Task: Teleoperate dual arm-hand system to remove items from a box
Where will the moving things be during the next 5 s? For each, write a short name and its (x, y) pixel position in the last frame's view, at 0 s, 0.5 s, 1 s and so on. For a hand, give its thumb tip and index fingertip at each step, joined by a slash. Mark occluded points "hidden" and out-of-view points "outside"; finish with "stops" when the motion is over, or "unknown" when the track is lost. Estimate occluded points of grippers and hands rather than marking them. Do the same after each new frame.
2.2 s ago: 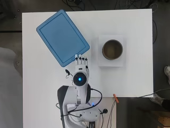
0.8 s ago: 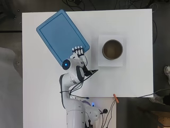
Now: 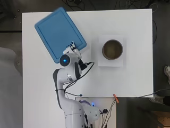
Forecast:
blue plastic lid: (60, 35) (46, 24) (34, 4) (37, 5) stops
clear plastic box: hidden (61, 37) (61, 37) (61, 37) (61, 37) (61, 37) (57, 37) (50, 39) (46, 40) stops
red and white snack packet: hidden (67, 43) (67, 43) (67, 43) hidden hidden (59, 47) hidden hidden hidden hidden
five-fingered robot hand: (75, 49)/(73, 42) (46, 44)/(41, 38) (29, 51)/(25, 47) (55, 42)/(53, 36) (72, 43)/(71, 36) (70, 44)/(69, 39) (70, 43)/(71, 36) (60, 44)/(61, 38) (53, 46)/(54, 40) (50, 48)/(51, 42) (48, 50)/(49, 44)

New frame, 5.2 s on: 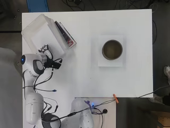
red and white snack packet: hidden hidden hidden hidden hidden hidden hidden (55, 46) (80, 53) (109, 47) (109, 53)
five-fingered robot hand: (47, 51)/(48, 45) (48, 51)/(50, 46) (47, 48)/(48, 41) (46, 48)/(46, 42) (44, 49)/(45, 43) (42, 50)/(43, 43) (42, 49)/(43, 45) (53, 48)/(55, 45) (86, 55)/(90, 53) (115, 48)/(119, 45) (121, 53)/(121, 47)

